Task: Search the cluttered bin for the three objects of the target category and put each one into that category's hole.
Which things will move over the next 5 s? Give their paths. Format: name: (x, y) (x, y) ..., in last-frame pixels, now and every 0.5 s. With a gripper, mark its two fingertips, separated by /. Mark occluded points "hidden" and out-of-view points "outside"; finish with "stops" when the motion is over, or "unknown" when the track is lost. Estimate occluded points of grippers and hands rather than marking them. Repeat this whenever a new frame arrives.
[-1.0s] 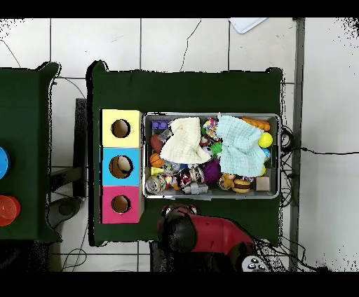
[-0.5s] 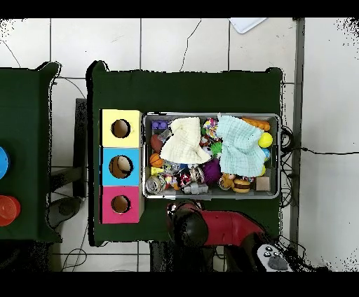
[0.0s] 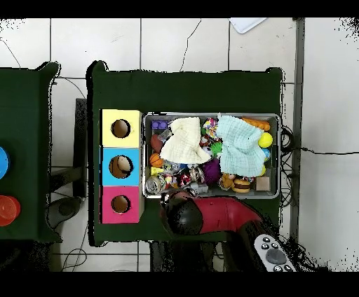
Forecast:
cream cloth: (185, 142) (185, 142) (185, 142) (186, 141) (188, 135) (198, 128) (203, 128) (203, 129) (195, 132) (192, 135) (192, 135)
gripper: (173, 192)/(183, 190) (171, 177)/(181, 174) (178, 161)/(189, 158) (185, 149)/(195, 147) (188, 133)/(198, 131) (202, 122)/(212, 121) (210, 121)/(210, 121) (211, 122)/(211, 122) (202, 124)/(203, 124) (180, 124)/(192, 122) (184, 124)/(196, 123)

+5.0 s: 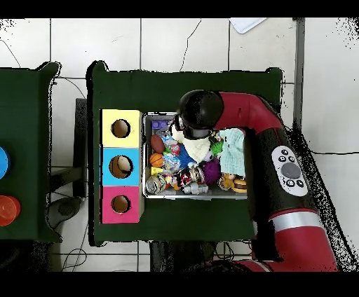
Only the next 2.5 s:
gripper: (184, 124)/(196, 123) (214, 118)/(225, 116) (228, 119)/(239, 118) (222, 125)/(232, 125) (218, 124)/(228, 124) (215, 122)/(225, 122)

